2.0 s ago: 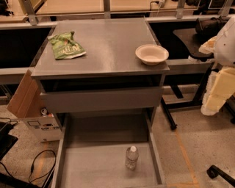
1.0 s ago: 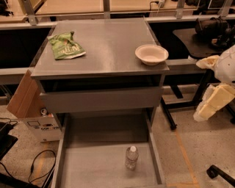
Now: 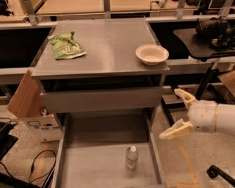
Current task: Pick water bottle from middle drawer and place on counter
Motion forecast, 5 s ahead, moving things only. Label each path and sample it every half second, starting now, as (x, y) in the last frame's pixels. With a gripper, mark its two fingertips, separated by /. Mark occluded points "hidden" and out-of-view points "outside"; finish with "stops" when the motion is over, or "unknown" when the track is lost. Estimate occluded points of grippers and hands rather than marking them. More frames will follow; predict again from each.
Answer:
clear plastic water bottle: (132, 158) (132, 158) (132, 158) (132, 158) (132, 158) (132, 158) (132, 158) (131, 159) (129, 159) (130, 143) (128, 119)
robot gripper with yellow fingers: (176, 91)/(160, 137) (170, 99)/(155, 144) (166, 106)/(150, 149) (160, 115)/(144, 156) (151, 124)/(138, 164) (144, 132)/(132, 170) (138, 136)/(127, 173) (130, 143)/(124, 167) (128, 148)/(123, 162) (129, 132)/(122, 144) (128, 107)/(119, 118)

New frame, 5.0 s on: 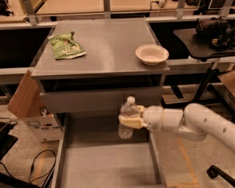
clear plastic water bottle: (128, 119) (119, 70) (108, 34) (104, 37) (106, 31) (109, 21) (112, 8) (108, 12) (108, 19) (111, 23) (112, 25)
robot gripper with yellow fingers: (128, 107)/(119, 118) (118, 60)/(109, 69) (105, 28)/(97, 34) (101, 30)/(93, 37) (104, 24)/(95, 30) (107, 14)/(99, 18) (111, 0)/(103, 3) (108, 3)/(99, 6) (108, 11)/(99, 15) (112, 17)/(103, 21) (113, 19)/(104, 23)

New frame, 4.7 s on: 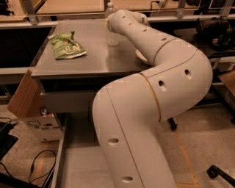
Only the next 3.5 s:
robot gripper with yellow fingers: (113, 19)/(104, 23) (113, 19)/(104, 23) (114, 19)/(103, 23) (117, 18)/(99, 24) (122, 16)/(90, 27) (127, 10)/(97, 21) (133, 5)/(104, 15) (137, 1)/(108, 11)

